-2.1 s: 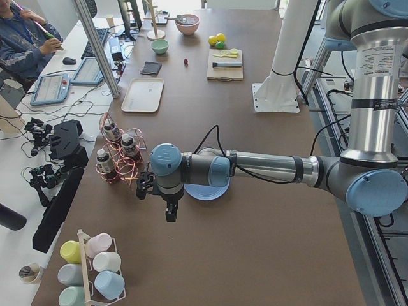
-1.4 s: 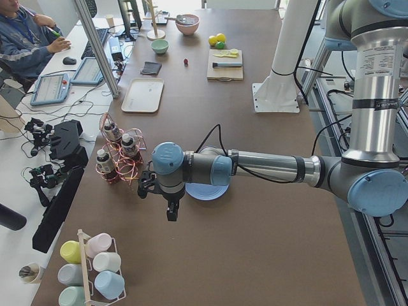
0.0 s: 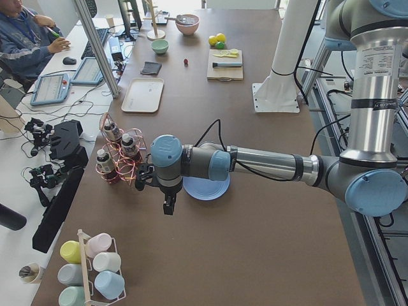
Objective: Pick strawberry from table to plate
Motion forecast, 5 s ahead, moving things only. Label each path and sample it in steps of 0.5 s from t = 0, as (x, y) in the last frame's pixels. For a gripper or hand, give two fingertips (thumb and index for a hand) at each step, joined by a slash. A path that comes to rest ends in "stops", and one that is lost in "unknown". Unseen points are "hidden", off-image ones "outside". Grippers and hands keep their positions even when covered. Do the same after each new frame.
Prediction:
blue plate: (207, 184) (207, 184) (207, 184) (207, 181) (207, 178) (208, 175) (211, 170) (203, 149) (192, 123) (192, 108) (195, 96)
hand on the right: (64, 38)/(70, 42) (63, 38)/(69, 42) (62, 38)/(67, 42) (62, 38)/(67, 42) (62, 39)/(67, 43) (62, 39)/(68, 43) (62, 39)/(68, 43) (62, 39)/(68, 43) (62, 38)/(69, 43) (60, 38)/(65, 43) (56, 38)/(61, 43)
robot's left gripper: (171, 210)/(175, 188) (163, 205)/(170, 183) (159, 195)/(170, 177) (171, 205)/(181, 188) (187, 212)/(195, 195) (195, 206)/(202, 192) (202, 193)/(203, 191) (194, 173)/(194, 172) (182, 143)/(182, 142) (188, 121)/(188, 121) (190, 108)/(190, 108)
robot's right gripper: (204, 6)/outside (203, 7)/(202, 1) (198, 9)/(196, 3) (194, 9)/(192, 3) (195, 10)/(192, 4) stops

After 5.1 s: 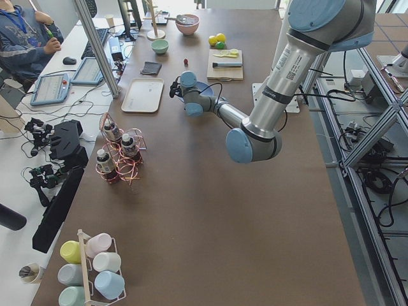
red strawberry: (186, 62) (186, 62) (186, 62) (186, 62) (186, 62) (186, 62) (186, 62) (186, 62) (185, 64) (183, 72) (188, 81)
robot's left gripper: (190, 107)/(190, 107) (190, 107)/(190, 105) (183, 109)/(187, 97) (170, 115)/(176, 102) (166, 148)/(173, 130) (173, 190)/(179, 169) (173, 200)/(179, 178) stops
robot's right gripper: (196, 12)/(194, 7) (196, 15)/(193, 10) (190, 26)/(189, 20) (187, 41)/(187, 35) (186, 52)/(187, 45) (182, 61)/(183, 54) (183, 66)/(184, 60) (184, 67)/(184, 62) (182, 67)/(183, 64) (181, 75)/(183, 72) (189, 89)/(191, 87)

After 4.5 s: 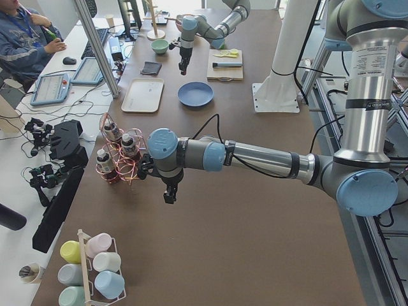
red strawberry: (183, 73) (189, 82) (195, 92) stops
hand on the right: (60, 39)/(66, 44) (60, 39)/(66, 44) (60, 39)/(66, 44) (45, 21)/(50, 26) (31, 10)/(36, 14) (20, 9)/(26, 11) (10, 8)/(16, 8) (30, 21)/(36, 23) (57, 38)/(62, 41) stops
robot's left gripper: (173, 199)/(179, 178) (174, 200)/(180, 179) (177, 202)/(183, 180) (177, 202)/(183, 181) (177, 202)/(183, 181) (180, 207)/(185, 185) (186, 214)/(189, 192) (187, 216)/(190, 193) stops
robot's right gripper: (181, 76)/(183, 74) (190, 90)/(192, 87) (193, 97)/(196, 95) (193, 99)/(195, 95) (186, 92)/(192, 85) (178, 67)/(182, 60) (179, 36)/(180, 28) (189, 16)/(187, 9) (197, 8)/(195, 2) (203, 8)/(202, 2) (203, 8)/(202, 2)

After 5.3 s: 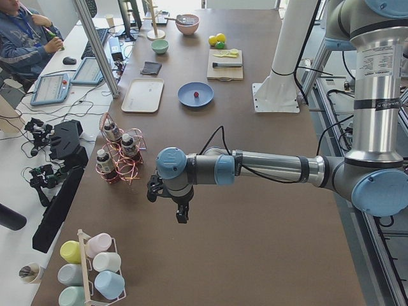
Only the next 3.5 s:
hand on the right: (57, 38)/(62, 41) (58, 38)/(63, 41) (51, 34)/(55, 36) (26, 21)/(28, 21) (3, 9)/(2, 6) (20, 19)/(24, 19) (38, 29)/(47, 32) (47, 34)/(59, 38)

